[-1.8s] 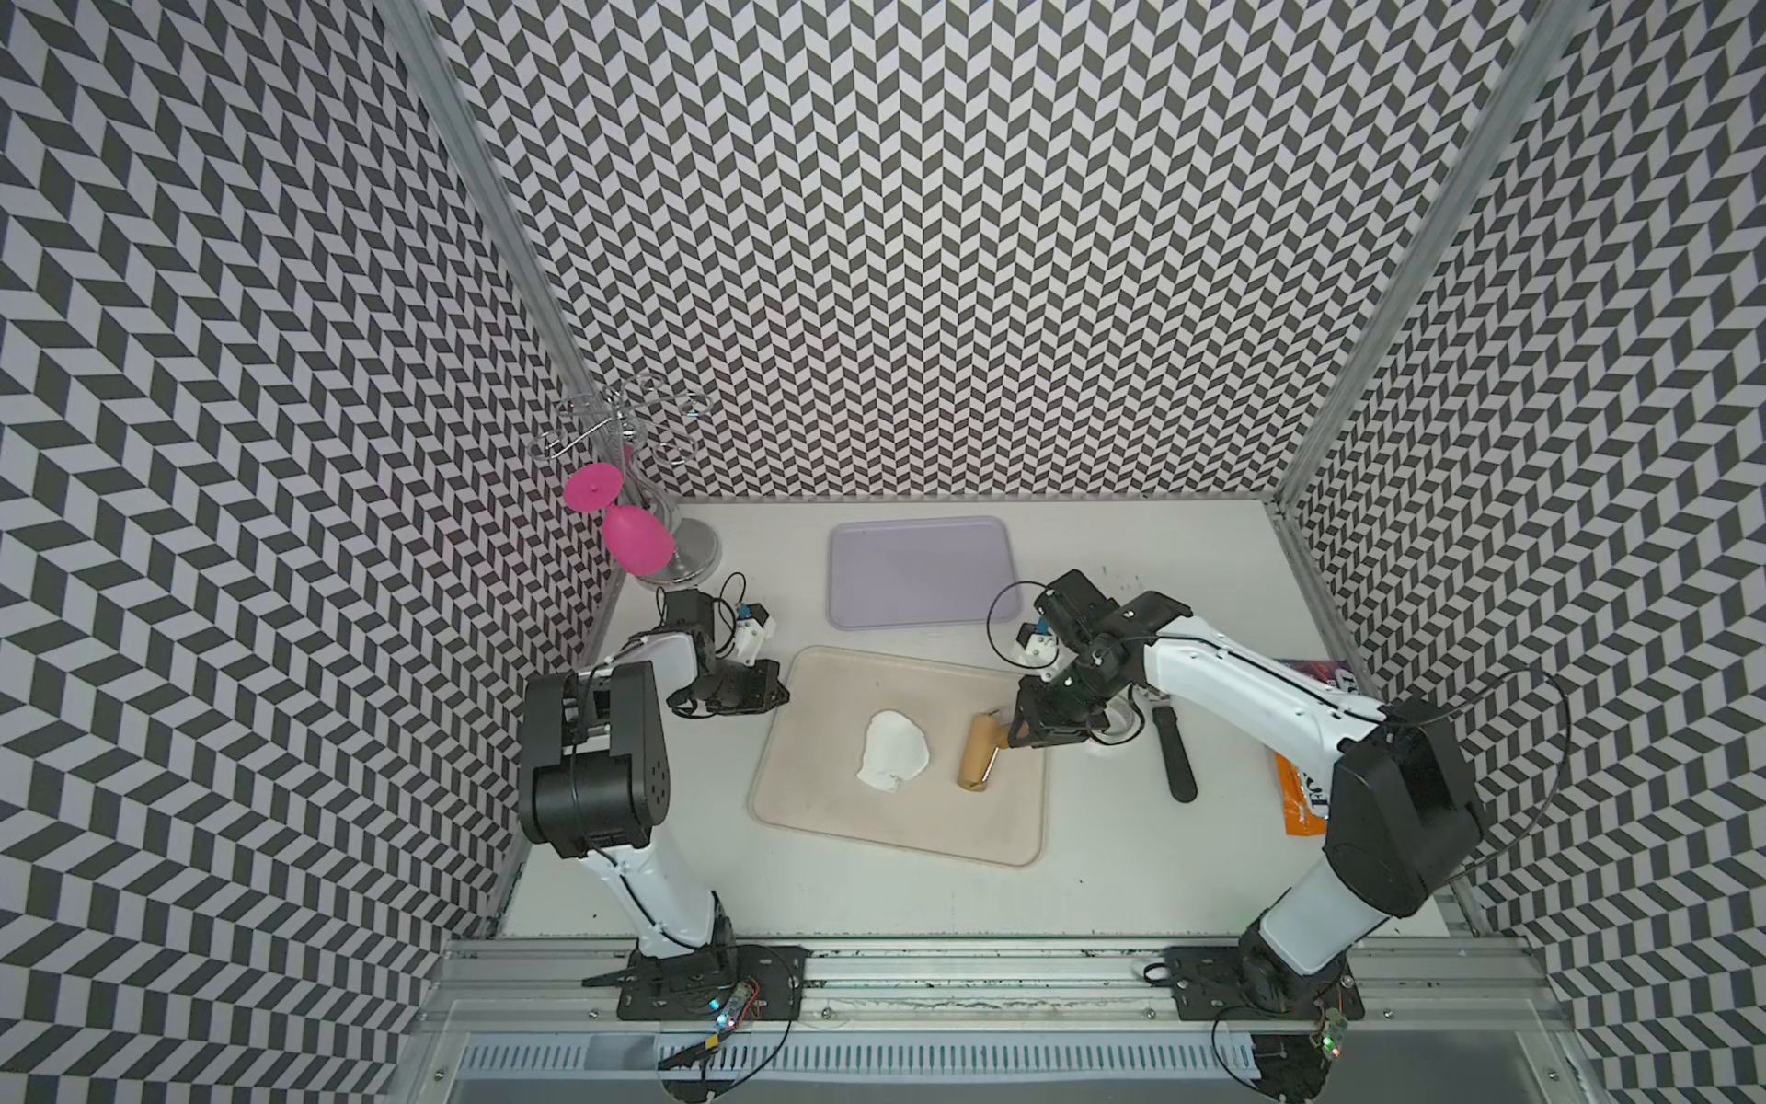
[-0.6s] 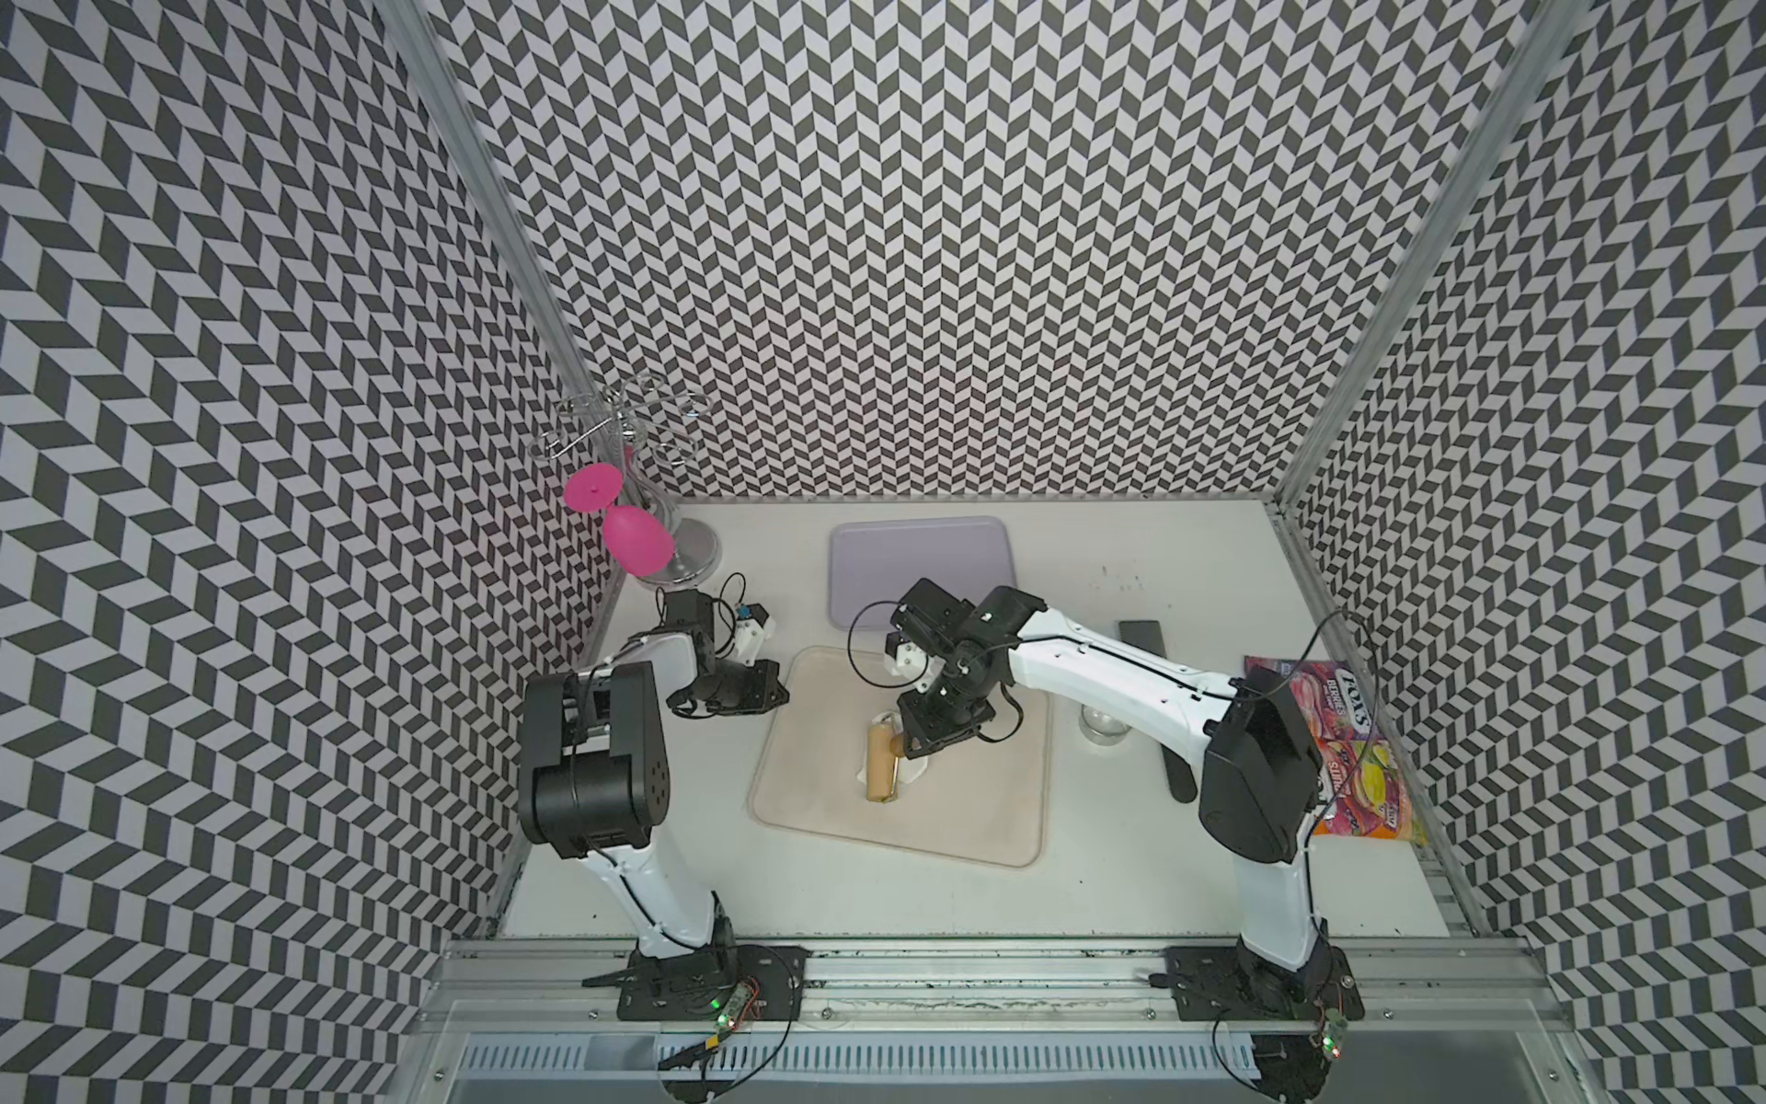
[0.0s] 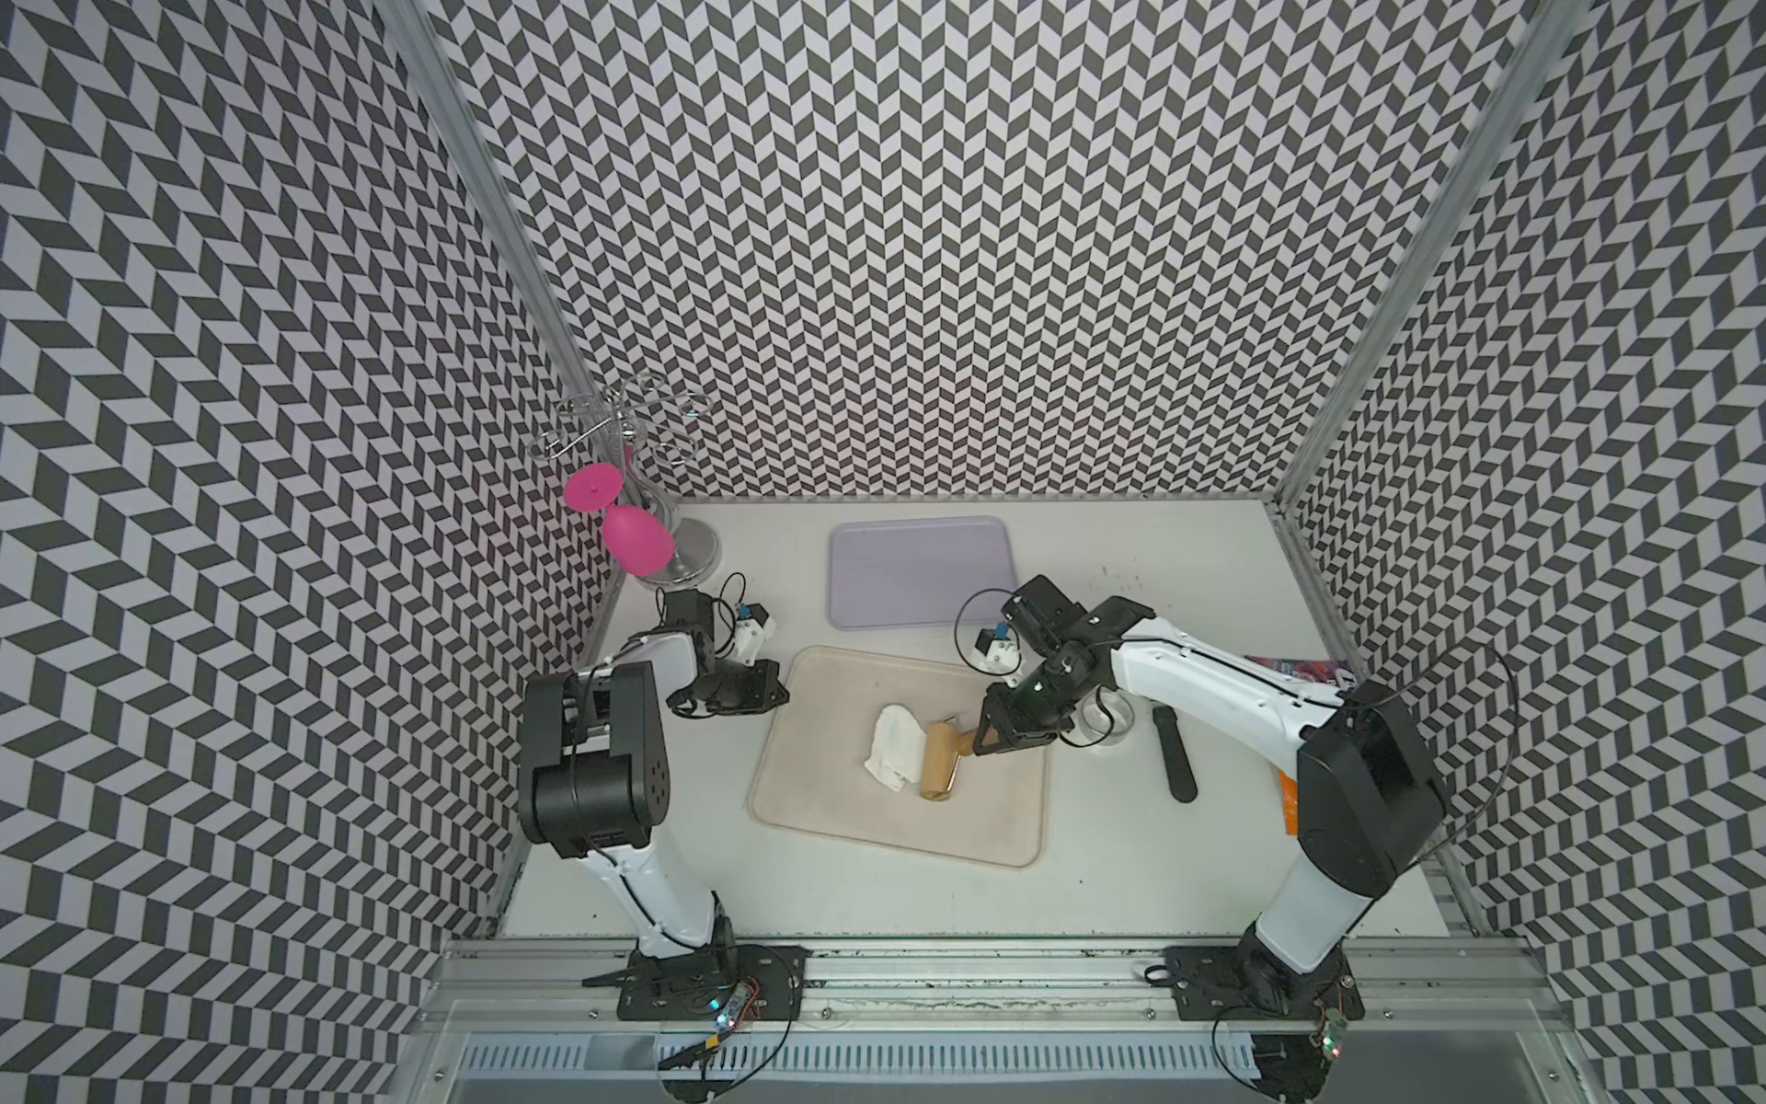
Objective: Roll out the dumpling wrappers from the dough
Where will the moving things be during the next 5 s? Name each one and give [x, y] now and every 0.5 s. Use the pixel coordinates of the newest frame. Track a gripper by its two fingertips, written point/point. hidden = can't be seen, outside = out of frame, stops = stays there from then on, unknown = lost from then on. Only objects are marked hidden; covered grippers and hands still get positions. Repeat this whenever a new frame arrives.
wooden dough roller: [960, 751] [999, 715] [921, 703] [920, 716] [943, 730] [969, 734] [992, 733] [937, 729] [905, 731] [937, 751] [977, 765]
robot's right gripper: [981, 751]/[996, 750] [1005, 715]/[1022, 714] [922, 697]/[939, 695] [917, 723]/[932, 721] [971, 739]/[985, 739] [992, 741]/[1006, 741] [1032, 728]/[1049, 728] [920, 711]/[937, 707] [897, 734]/[914, 730] [953, 764]/[968, 761] [995, 779]/[1009, 778]

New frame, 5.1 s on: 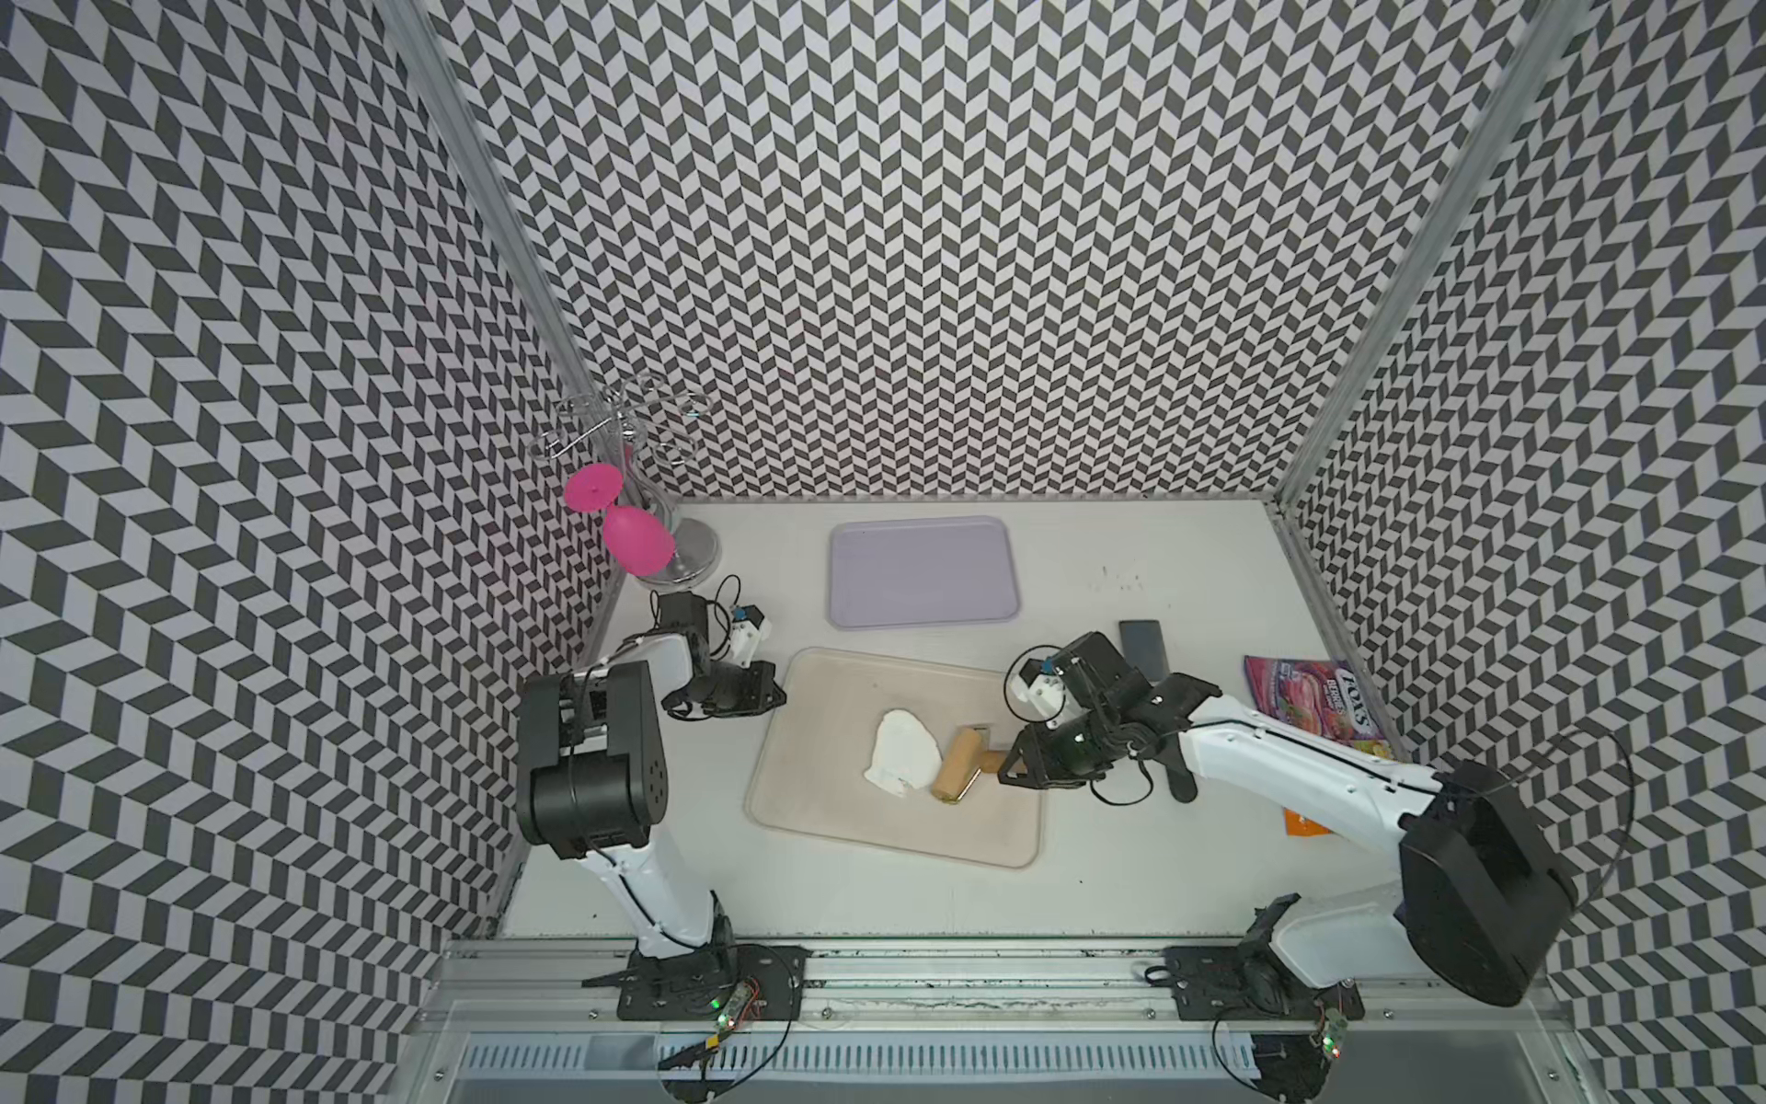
wooden dough roller: [982, 767] [958, 760] [934, 753] [943, 756] [974, 765] [1008, 762] [948, 729] [930, 732] [933, 745] [952, 748] [968, 753]
robot's right gripper: [1005, 781]/[1020, 781] [1030, 748]/[1047, 747] [929, 745]/[946, 740] [949, 768]/[965, 766] [989, 780]/[1003, 780] [1034, 770]/[1051, 771] [959, 737]/[977, 730] [931, 742]/[949, 735] [946, 756]/[963, 750] [974, 762]/[990, 760] [993, 771]/[1008, 769]

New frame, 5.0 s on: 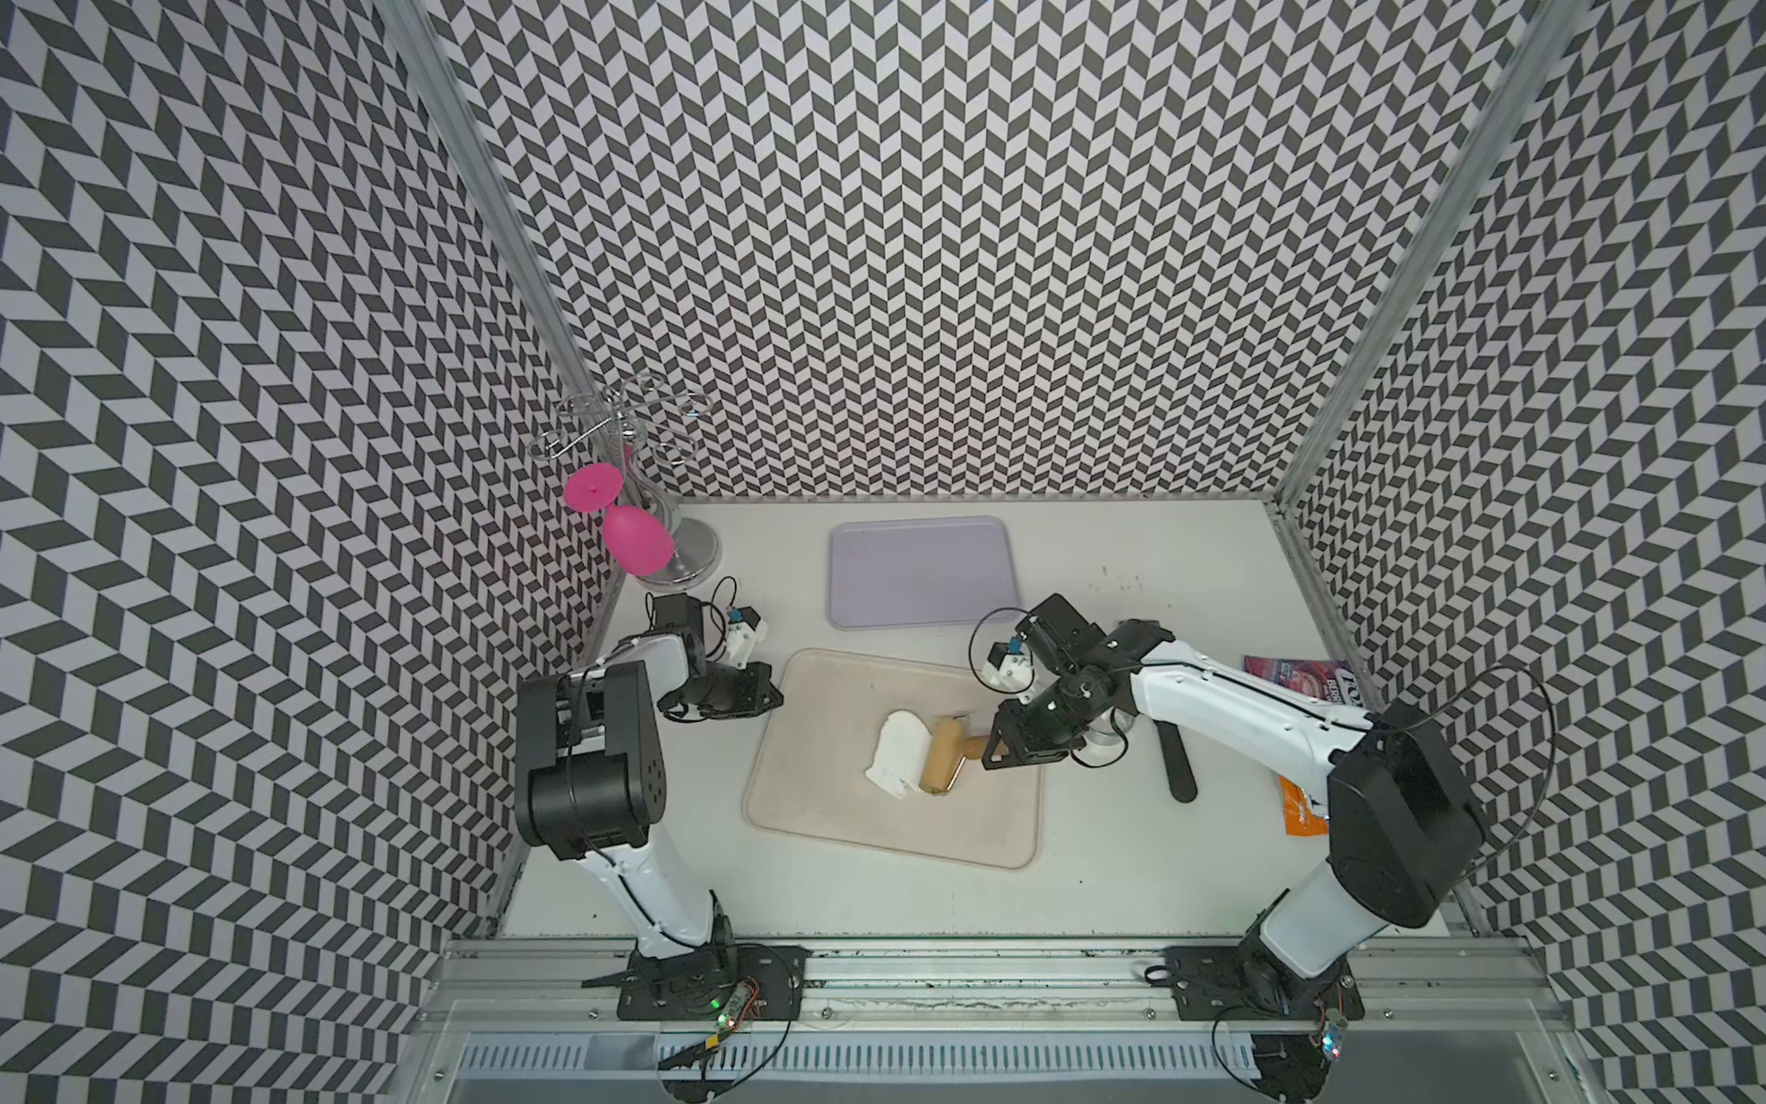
wooden dough roller: [968, 753] [961, 730] [954, 706] [922, 736] [882, 725] [863, 716] [923, 707] [927, 715] [922, 747] [958, 760] [1011, 761]
robot's right gripper: [993, 771]/[1008, 769] [1014, 773]/[1031, 772] [980, 710]/[999, 706] [923, 743]/[941, 737] [893, 740]/[910, 734] [852, 716]/[869, 711] [930, 721]/[948, 714] [930, 719]/[947, 714] [932, 768]/[948, 763] [968, 799]/[984, 795] [1020, 792]/[1038, 791]

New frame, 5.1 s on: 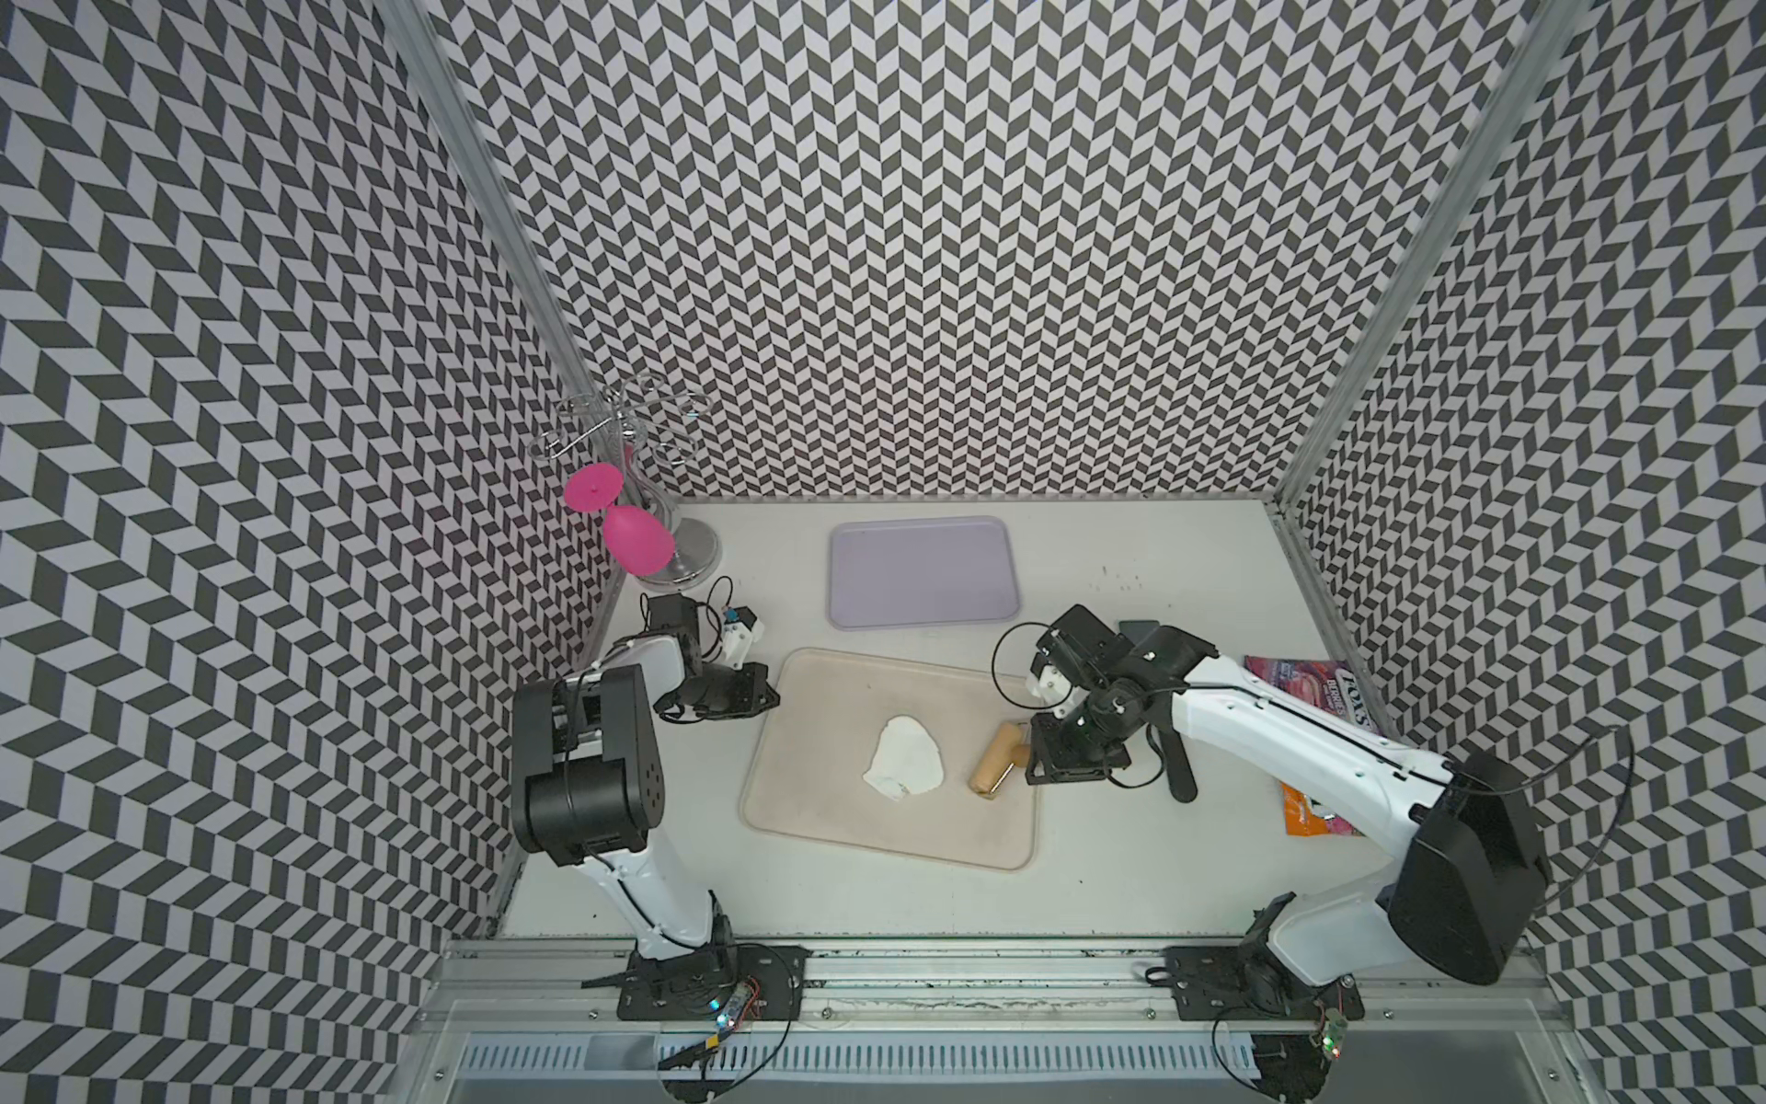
wooden dough roller: [1021, 762] [955, 701] [935, 742] [927, 741] [908, 719] [916, 719] [953, 749] [970, 742] [968, 701] [925, 740] [919, 765]
robot's right gripper: [1028, 781]/[1046, 780] [962, 722]/[980, 721] [939, 758]/[956, 755] [948, 767]/[964, 766] [918, 747]/[931, 749] [915, 722]/[931, 720] [961, 769]/[977, 766] [1013, 792]/[1027, 793] [984, 727]/[1001, 722] [924, 759]/[939, 748] [941, 779]/[956, 771]

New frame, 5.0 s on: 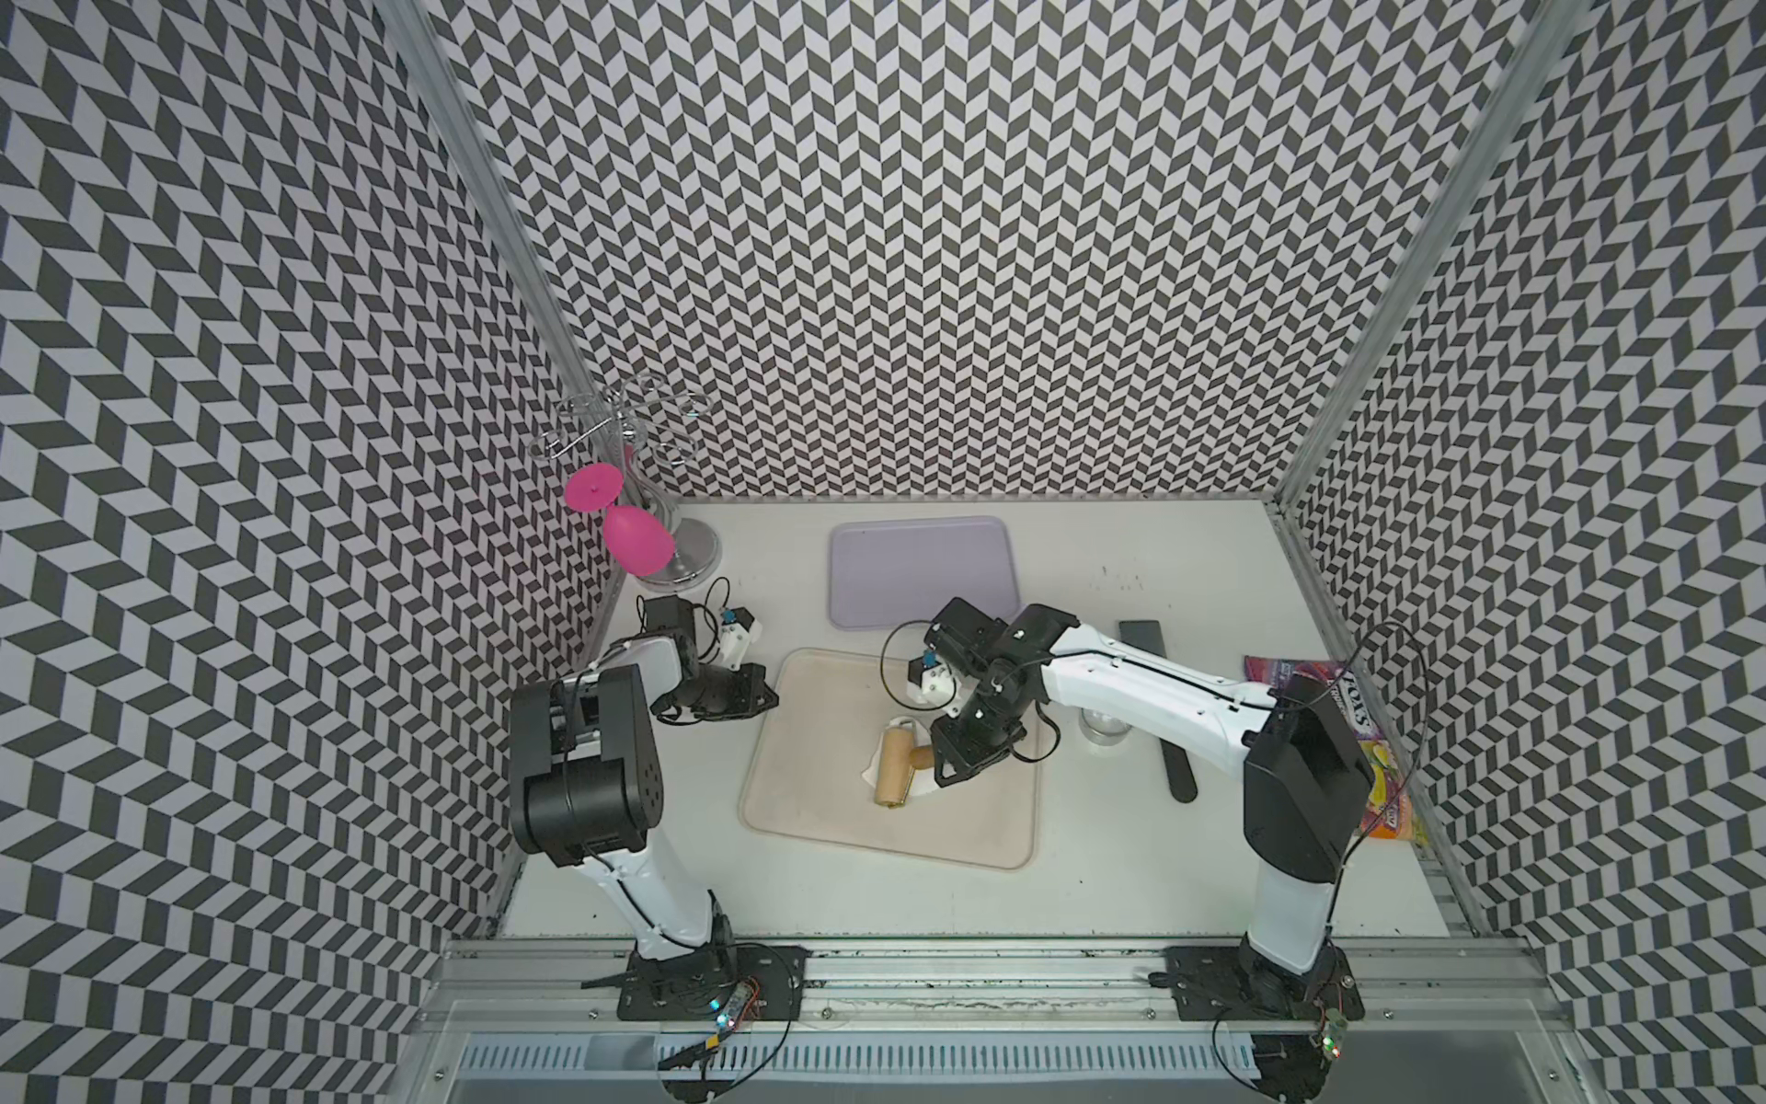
wooden dough roller: [919, 765] [957, 758] [996, 752] [1035, 745] [1045, 685] [1055, 626] [1065, 566] [1057, 582] stops
robot's left gripper: [774, 701]/[777, 701] [775, 702]/[777, 701] [774, 702]/[776, 702] [774, 702]/[776, 701] [763, 658]/[798, 659] [752, 654]/[803, 660] [754, 662]/[804, 667] [755, 664]/[804, 668] [756, 667]/[804, 670] stops
robot's right gripper: [941, 779]/[956, 771] [984, 789]/[997, 787] [1016, 793]/[1030, 793] [1049, 764]/[1065, 766] [1050, 640]/[1066, 643] [1073, 600]/[1087, 607] [1060, 585]/[1072, 592] [1058, 604]/[1085, 620] [1093, 621]/[1129, 636] [1125, 708]/[1145, 715] [1120, 710]/[1136, 716]

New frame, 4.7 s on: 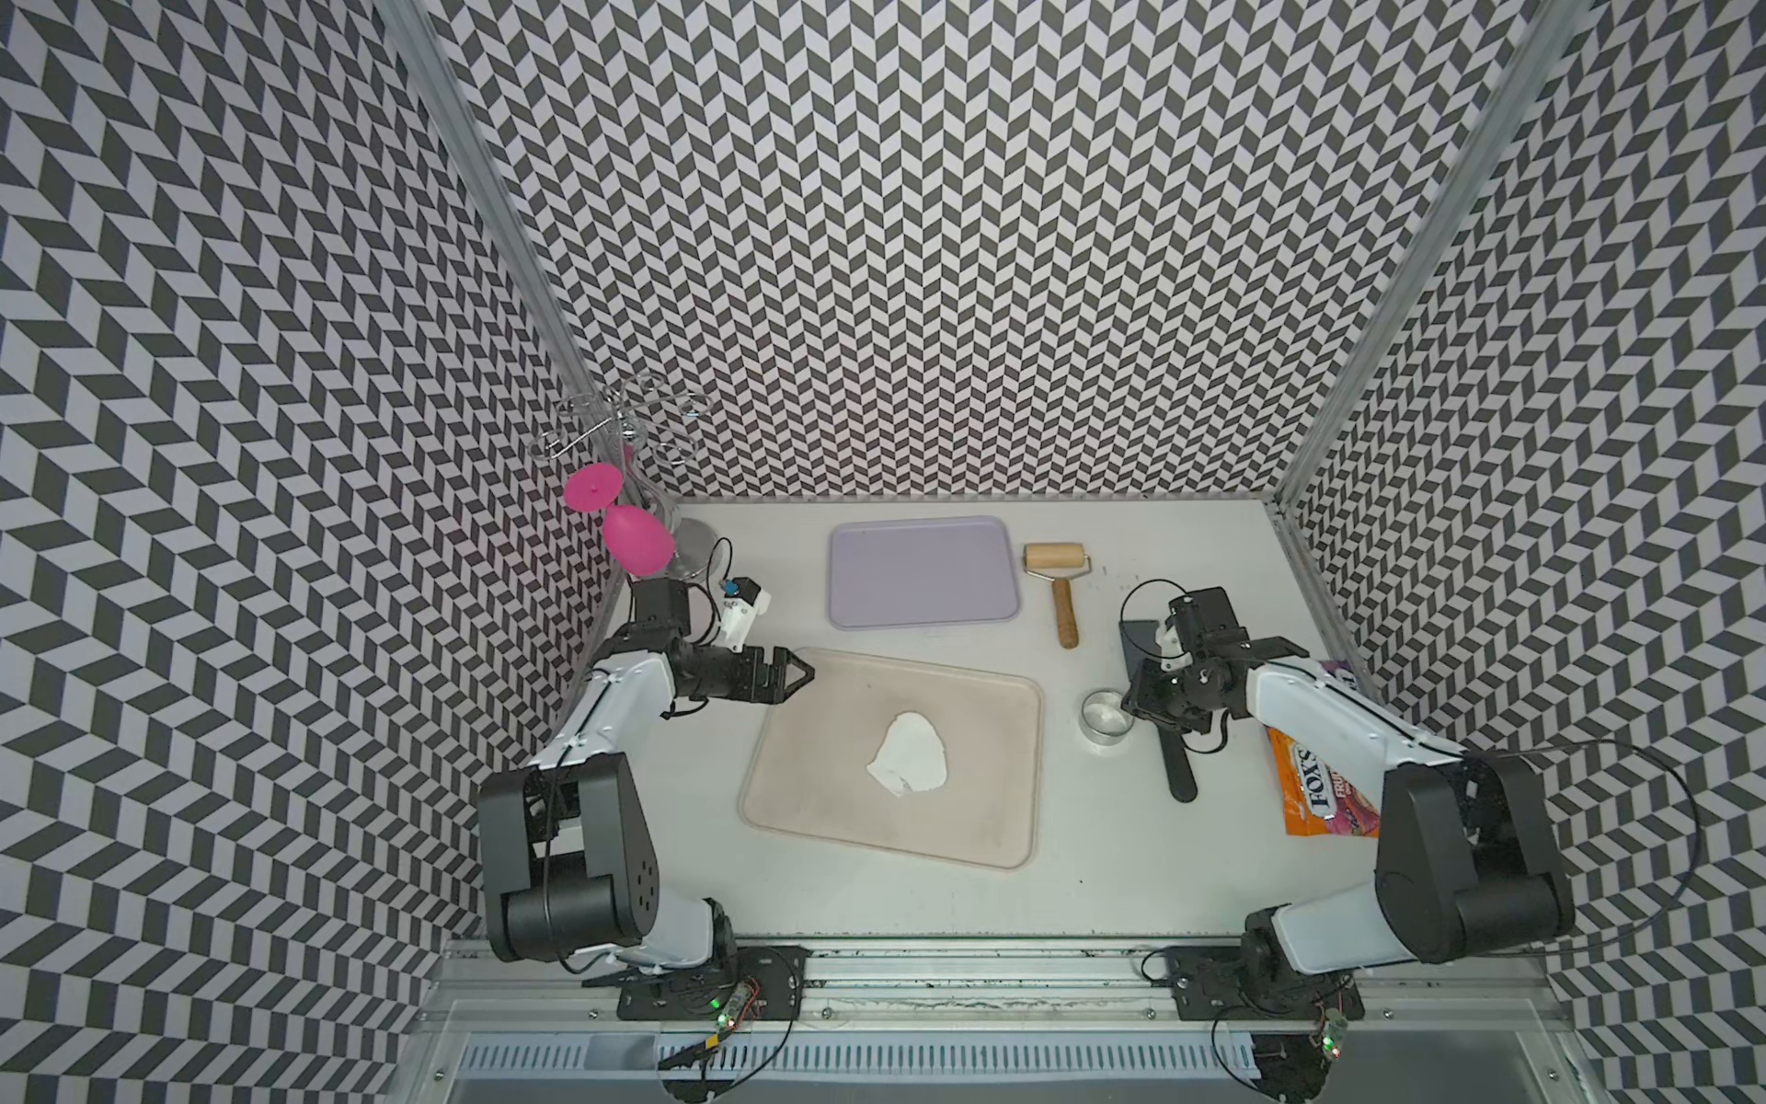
metal ring cutter: [1107, 718] [1102, 698] [1098, 679] [927, 705] [907, 741] stops
robot's left gripper: [766, 669]/[812, 673] [769, 670]/[814, 675] [770, 671]/[815, 676] [766, 670]/[811, 677] [764, 672]/[810, 680] [765, 672]/[810, 681] [765, 673]/[810, 681] [765, 673]/[810, 681] [813, 665]/[840, 677] [876, 707]/[890, 719] [885, 729]/[897, 738]
robot's right gripper: [1123, 704]/[1141, 712] [1125, 716]/[1130, 718] [1117, 686]/[1118, 687] [946, 692]/[946, 691] [925, 737]/[926, 737] [932, 737]/[933, 737] [936, 742]/[937, 741] [917, 732]/[938, 724] [947, 723]/[966, 719] [940, 727]/[955, 724] [932, 729]/[946, 727]

